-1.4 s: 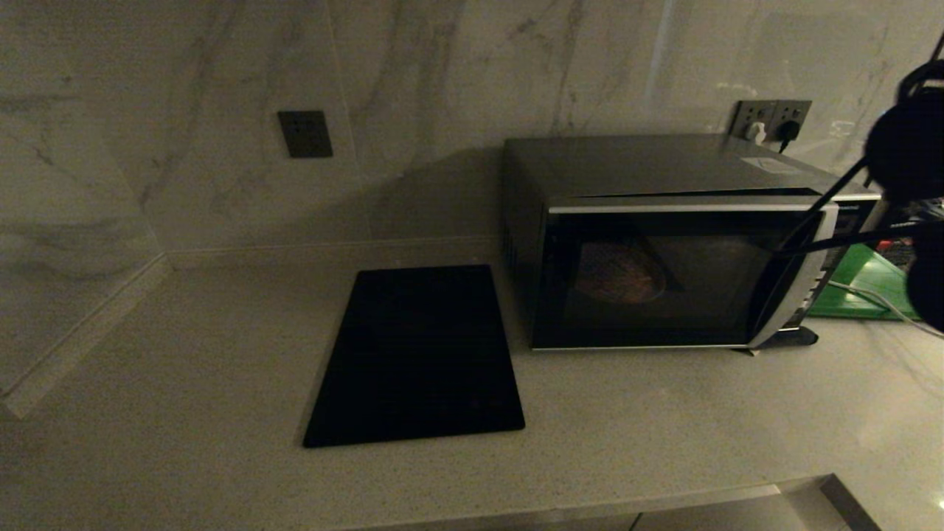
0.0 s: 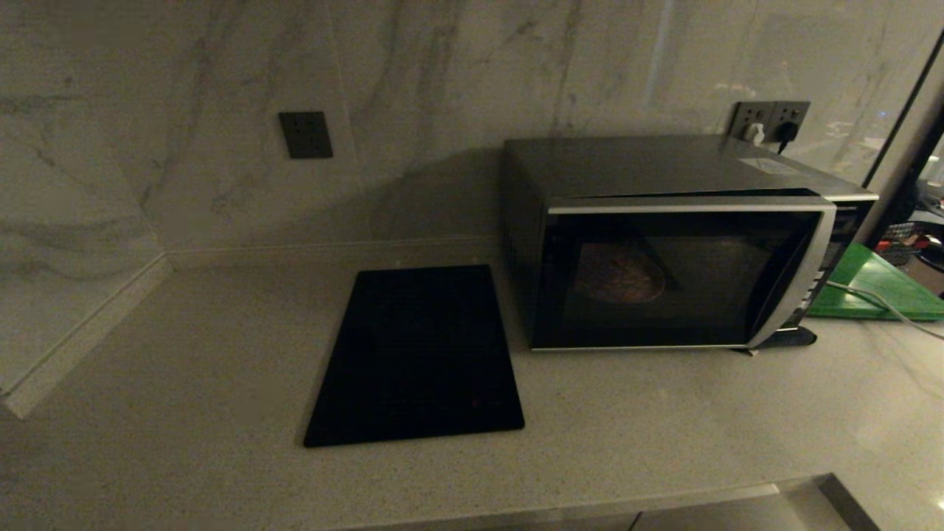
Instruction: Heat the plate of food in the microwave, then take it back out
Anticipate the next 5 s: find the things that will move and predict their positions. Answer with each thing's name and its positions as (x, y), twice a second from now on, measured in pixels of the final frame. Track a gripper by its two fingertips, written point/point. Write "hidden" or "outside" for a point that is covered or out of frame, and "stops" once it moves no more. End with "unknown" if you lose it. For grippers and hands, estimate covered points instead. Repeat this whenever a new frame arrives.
microwave door: (677, 277) (677, 277) (677, 277) (677, 277) (677, 277) (677, 277) (677, 277) (681, 280) (690, 293) (701, 316) (705, 347)
robot's right gripper: outside outside outside (867, 97)/(869, 98) (811, 173)/(813, 173) (819, 169)/(820, 170) (797, 181)/(799, 182) (793, 205)/(795, 205) (811, 216)/(813, 217) (835, 238)/(837, 239) (853, 247)/(855, 248)

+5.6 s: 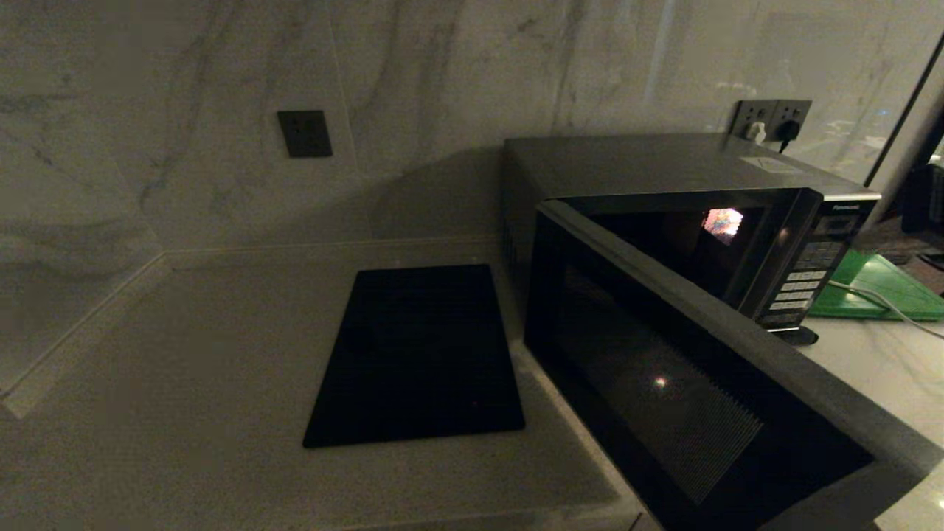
microwave door: (681, 383) (634, 395) (623, 395) (615, 395) (605, 395) (598, 395) stops
robot's right gripper: (855, 250)/(857, 251) (756, 320)/(757, 320) (698, 347)/(700, 347) (665, 349)/(667, 349) (663, 326)/(665, 326) (762, 275)/(764, 276) (771, 262)/(772, 263) (729, 252)/(731, 253) (706, 265)/(707, 266) (700, 275)/(702, 276) (706, 280)/(708, 281)

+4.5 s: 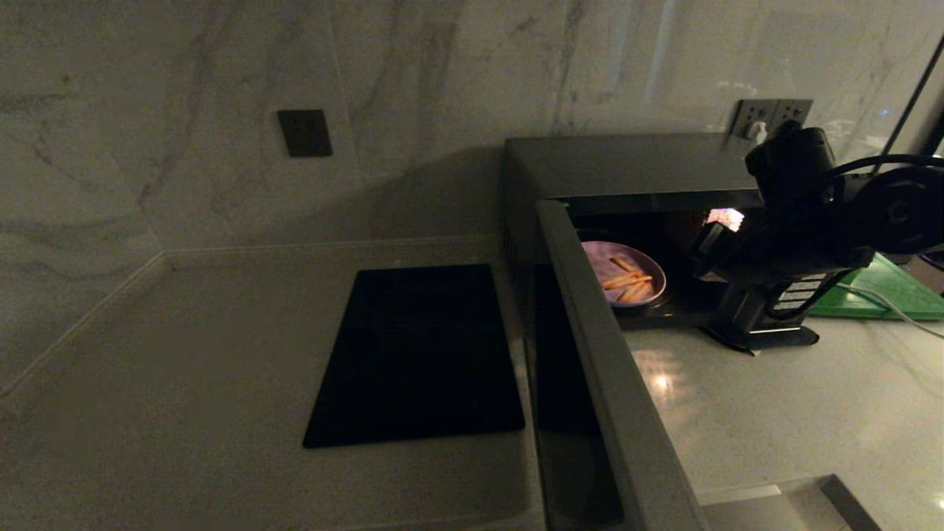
robot's right gripper: (700, 277)/(702, 278) (705, 279)/(706, 280) (685, 258)/(694, 267) (664, 262)/(697, 293) (663, 261)/(699, 303) (655, 266)/(691, 311) (661, 263)/(698, 310) (660, 283)/(681, 312) (674, 306)/(675, 308) (671, 307)/(685, 323) (655, 295)/(684, 330)

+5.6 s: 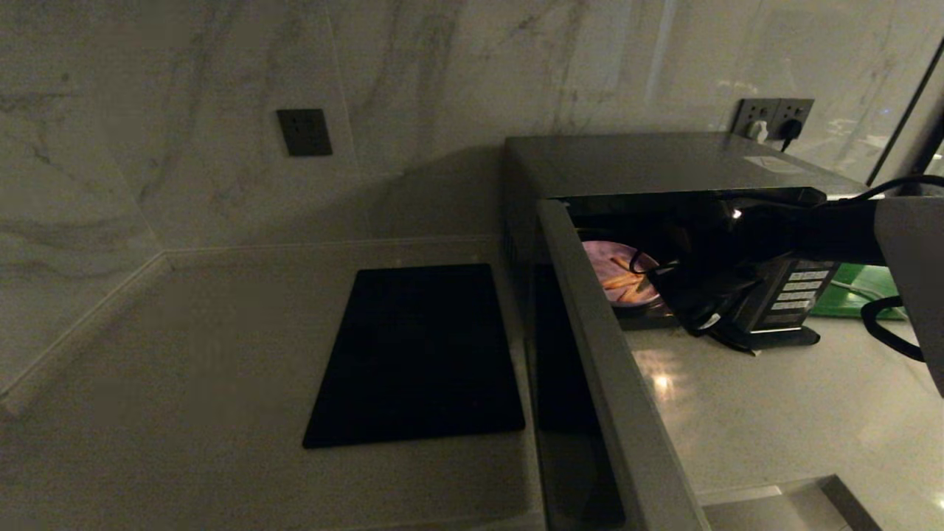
robot's right gripper: (645, 295)/(676, 336) (642, 293)/(674, 337) (637, 297)/(668, 340) (637, 304)/(670, 348) (642, 304)/(676, 350) (643, 303)/(677, 348) (644, 305)/(679, 349) (644, 309)/(679, 353) (646, 309)/(682, 354) (645, 307)/(681, 351) (651, 313)/(673, 341)

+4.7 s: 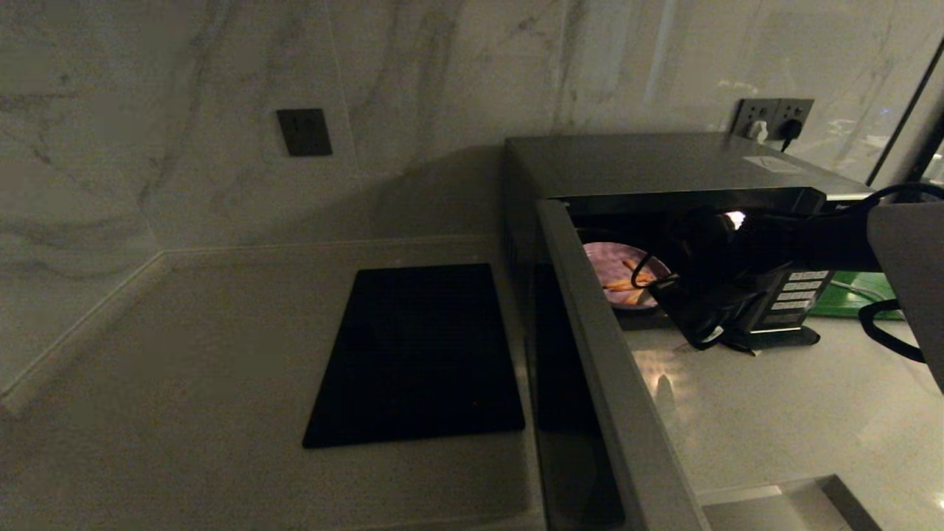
purple plate with fries: (619, 276) (623, 279) (627, 283) (628, 277) (639, 292) (677, 314) (754, 347) (875, 360) (929, 368) (943, 388) (943, 413)
robot's right gripper: (645, 308)/(680, 352) (655, 314)/(672, 335) (667, 314)/(668, 316) (671, 307)/(672, 309) (688, 325)/(690, 327) (734, 350)/(737, 352) (833, 393)/(836, 395) outside outside outside outside

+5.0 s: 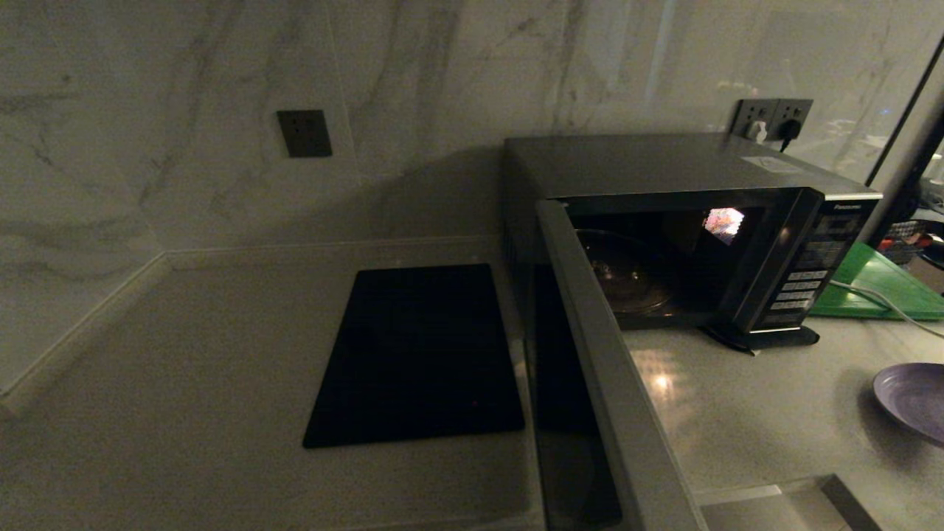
robot's right gripper: outside outside outside outside outside outside outside (885, 168)/(888, 169) (689, 149)/(692, 150) (644, 182)/(646, 183) (638, 181)/(640, 181)

